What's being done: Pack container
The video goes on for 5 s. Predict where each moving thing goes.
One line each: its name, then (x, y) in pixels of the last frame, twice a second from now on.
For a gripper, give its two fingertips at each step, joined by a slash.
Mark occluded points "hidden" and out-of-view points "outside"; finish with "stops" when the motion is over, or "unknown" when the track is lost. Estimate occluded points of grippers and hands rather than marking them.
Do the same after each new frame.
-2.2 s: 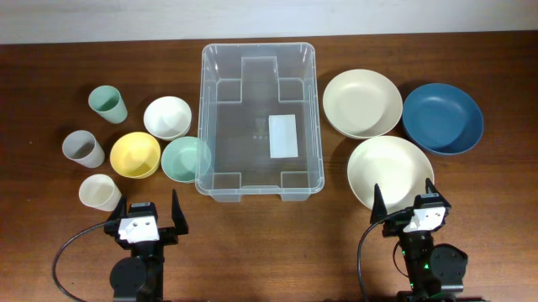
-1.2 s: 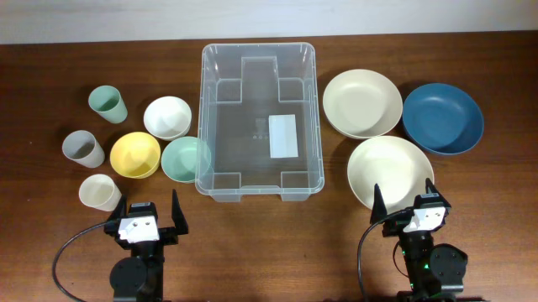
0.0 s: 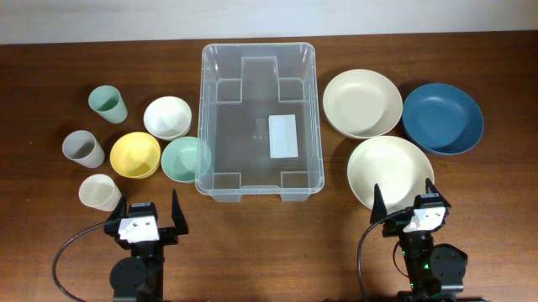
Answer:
robot's right gripper: (378, 185)/(423, 180) (378, 185)/(423, 180) (383, 181)/(430, 178) (424, 150)/(476, 159) (428, 139)/(472, 148) (429, 162)/(463, 178) (399, 175)/(428, 185) (407, 182)/(430, 188) (418, 181)/(418, 181) (421, 185)/(421, 185) (445, 167)/(445, 167)

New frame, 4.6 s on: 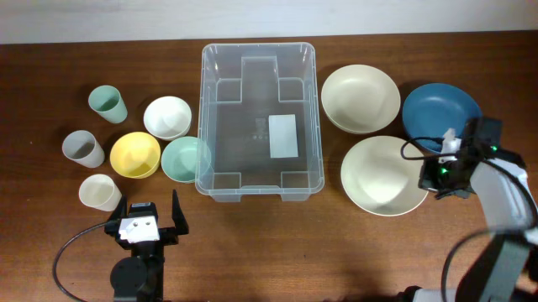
large cream bowl: (385, 175) (385, 177) (386, 179) (386, 179) (378, 165) (384, 160) (386, 145) (316, 110) (257, 75) (257, 88) (261, 102)
large beige bowl: (361, 99) (361, 99) (361, 99) (361, 99) (356, 75) (355, 63) stops
robot's right gripper: (425, 182)/(425, 182) (444, 165)/(448, 167) (410, 159)/(447, 170) (402, 167)/(426, 175) (407, 171)/(407, 171) (416, 174)/(416, 174) (440, 143)/(440, 143) (346, 106)/(346, 106) (297, 59)/(297, 59) (290, 78)/(290, 78) (285, 79)/(299, 76)

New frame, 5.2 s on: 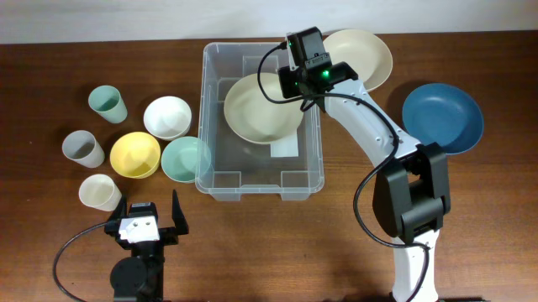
large blue bowl: (443, 118) (443, 118) (443, 118) (443, 118) (443, 118) (441, 120) (435, 123) (429, 122) (425, 122) stops
robot's right gripper: (284, 78)/(300, 74) (295, 64)/(309, 60) (392, 41)/(413, 43) (471, 70)/(504, 86) (465, 126)/(495, 145) (450, 139)/(474, 155) (460, 149)/(460, 149) (462, 146)/(462, 146) (472, 76)/(473, 77) (467, 90)/(506, 105) (437, 114)/(468, 126)

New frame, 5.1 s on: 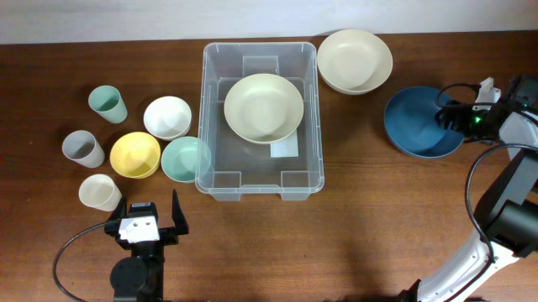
large blue bowl: (425, 122) (422, 121) (419, 121) (421, 119) (420, 105) (419, 84) (329, 65) (274, 74) (266, 93) (266, 107) (266, 107)
robot's right gripper: (437, 116)/(466, 127) (437, 122)/(459, 129) (448, 125)/(453, 127) (452, 126)/(452, 126) (462, 111)/(462, 111) (453, 92)/(453, 92) (375, 41)/(375, 41) (302, 57)/(303, 57) (283, 68)/(310, 60) (319, 43)/(348, 40) (372, 37)/(402, 44)

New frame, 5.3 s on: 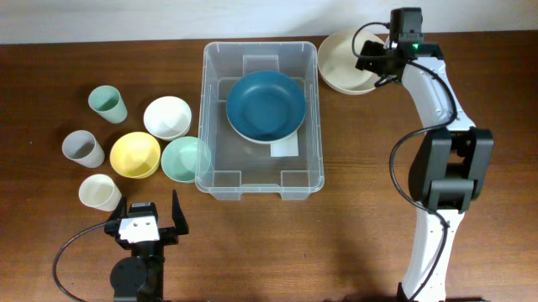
large beige bowl: (355, 62) (355, 62) (354, 63) (351, 68) (386, 63) (338, 36) (266, 94) (265, 102) stops
robot's right gripper: (363, 60)/(391, 70) (375, 64)/(397, 76) (375, 72)/(390, 80) (379, 79)/(379, 79) (421, 73)/(421, 73) (373, 33)/(373, 33) (302, 76)/(303, 76) (286, 85)/(316, 72) (267, 122)/(281, 109) (290, 101)/(293, 99) (428, 65)/(475, 68)

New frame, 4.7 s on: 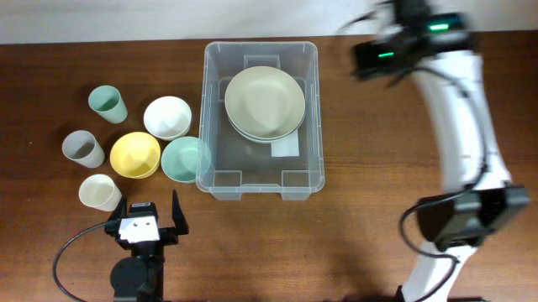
robot's left gripper: (126, 196)/(173, 191) (126, 196)/(173, 191) (108, 192)/(158, 183) (56, 103)/(122, 96) (107, 106)/(158, 104) (125, 123)/(159, 104) (134, 121)/(161, 113) (140, 127)/(165, 119) (143, 126)/(164, 121) (148, 127)/(163, 124) (151, 107)/(151, 107)
robot's right gripper: (357, 67)/(397, 59) (443, 66)/(490, 72) stops

